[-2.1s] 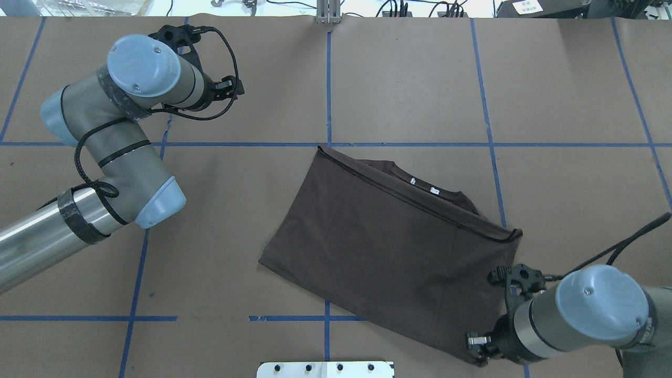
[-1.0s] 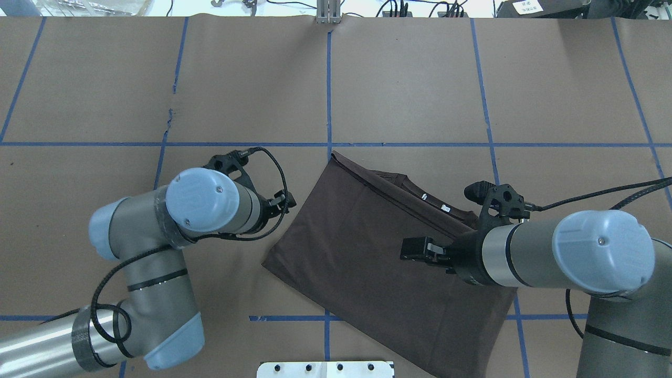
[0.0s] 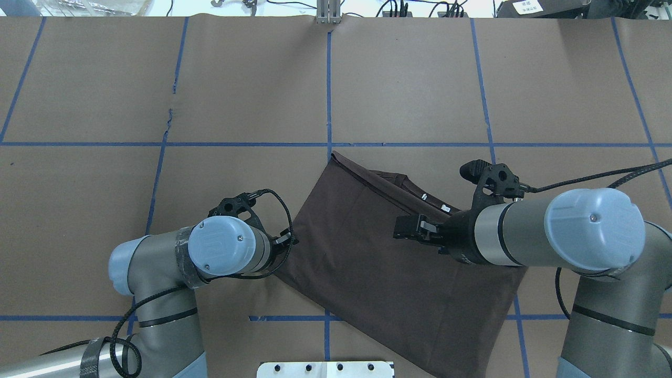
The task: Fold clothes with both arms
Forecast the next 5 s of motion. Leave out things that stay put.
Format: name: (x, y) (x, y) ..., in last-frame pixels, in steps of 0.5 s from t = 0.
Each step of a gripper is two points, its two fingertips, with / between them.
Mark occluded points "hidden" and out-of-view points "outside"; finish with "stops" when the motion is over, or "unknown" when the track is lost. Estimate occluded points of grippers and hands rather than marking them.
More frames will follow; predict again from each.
dark brown T-shirt: (394, 262) (394, 262) (392, 261) (378, 250) (328, 210) (325, 201) (322, 191) (319, 182) stops
robot's left gripper: (257, 262)/(288, 245) (264, 263)/(283, 252) (272, 259)/(275, 257) (254, 216)/(256, 215) (238, 133)/(240, 132) (268, 95)/(270, 95) (266, 88)/(269, 88) (257, 83)/(285, 76) (240, 96)/(276, 88) (228, 103)/(266, 93) (228, 103)/(266, 94)
robot's right gripper: (396, 233)/(437, 247) (397, 231)/(438, 246) (397, 231)/(438, 245) (398, 229)/(439, 244) (399, 226)/(440, 241) (398, 224)/(439, 239) (399, 224)/(440, 239) (407, 216)/(448, 227) (388, 205)/(431, 208) (364, 219)/(405, 216) (361, 247)/(401, 241)

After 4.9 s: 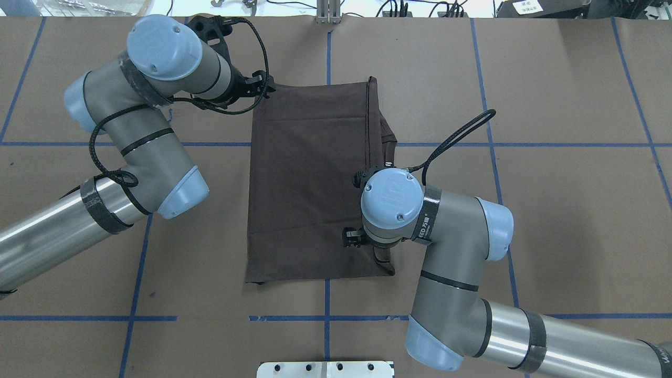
robot's right gripper: (360, 242)/(400, 237) (367, 252)/(406, 245) (375, 255)/(414, 247) (384, 258)/(424, 249) (399, 260)/(439, 251) (419, 260)/(458, 250) (386, 249)/(425, 238) (365, 243)/(403, 232) (374, 248)/(412, 238) (384, 247)/(422, 237) (405, 248)/(444, 239)

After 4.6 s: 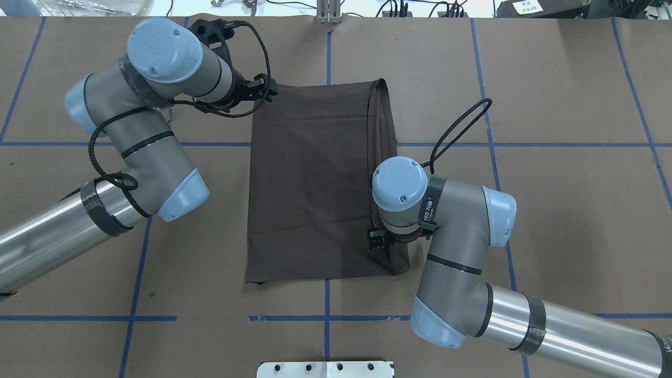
robot's left gripper: (230, 107)/(268, 98) (231, 107)/(270, 97) (232, 109)/(271, 99) (226, 176)/(264, 160) (245, 259)/(278, 239) (243, 271)/(275, 251) (243, 277)/(275, 257) (249, 276)/(271, 262) (262, 269)/(263, 269) (266, 266)/(267, 265) (265, 263)/(266, 262)
robot's right gripper: (386, 246)/(425, 237) (414, 250)/(454, 241) (411, 230)/(452, 222) (386, 214)/(429, 208) (381, 214)/(425, 209) (380, 212)/(424, 208) (379, 211)/(423, 207) (379, 210)/(424, 206) (380, 211)/(424, 207) (380, 217)/(425, 219) (364, 240)/(407, 251)

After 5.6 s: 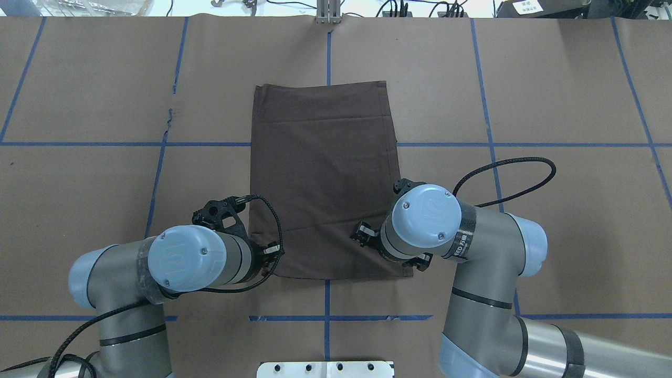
dark brown T-shirt: (327, 183) (327, 182) (327, 182) (327, 181) (327, 181) (327, 181) (327, 181) (327, 181) (326, 189) (323, 209) (322, 211)
robot's left gripper: (265, 261)/(266, 260) (265, 259)/(266, 258) (265, 258)/(266, 257) (264, 256)/(265, 255) (264, 254)/(265, 253) (263, 253)/(264, 253) (264, 253)/(265, 253) (264, 253)/(265, 252) (262, 252)/(263, 252) (260, 275)/(262, 274) (262, 280)/(264, 280)
robot's right gripper: (365, 244)/(403, 261) (373, 256)/(410, 273) (375, 260)/(412, 277) (376, 261)/(410, 277) (376, 262)/(408, 276) (378, 263)/(398, 272) (379, 261)/(386, 264) (378, 259)/(380, 260) (375, 261)/(377, 262) (380, 278)/(382, 279) (383, 247)/(385, 248)

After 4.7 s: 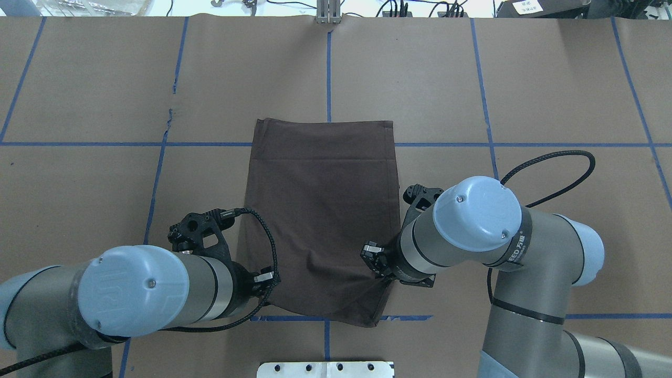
dark brown T-shirt: (321, 222) (322, 202) (323, 182) (324, 177) (324, 171) stops
robot's left gripper: (261, 287)/(262, 286) (263, 245)/(264, 245) (257, 158)/(258, 157) (258, 134)/(259, 133) (259, 124)/(261, 123) (215, 79)/(247, 65) (199, 74)/(236, 62) (189, 82)/(227, 71) stops
robot's right gripper: (379, 273)/(381, 274) (380, 213)/(382, 214) (379, 159)/(380, 160) (372, 136)/(373, 137) (371, 123)/(374, 124) (382, 79)/(401, 90) (405, 67)/(438, 82) (355, 113)/(394, 123) (325, 156)/(360, 156) (330, 187)/(351, 186) (335, 192)/(353, 191)

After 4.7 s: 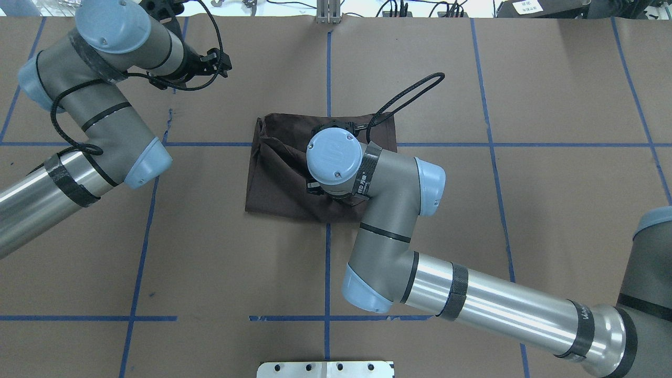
robot's left gripper: (186, 84)/(224, 74) (186, 84)/(224, 74) (187, 85)/(224, 74) (187, 85)/(225, 74) (188, 84)/(226, 73) (189, 83)/(227, 73) (188, 83)/(226, 72) (189, 81)/(227, 70) (176, 74)/(216, 67) (43, 54)/(86, 64) outside
robot's right gripper: (334, 191)/(352, 190) (337, 193)/(354, 191) (348, 194)/(350, 194) (351, 193)/(351, 193) (363, 170)/(363, 170) (386, 127)/(387, 127) (387, 92)/(410, 88) (418, 66)/(455, 61) (533, 57)/(570, 57) (649, 86)/outside outside

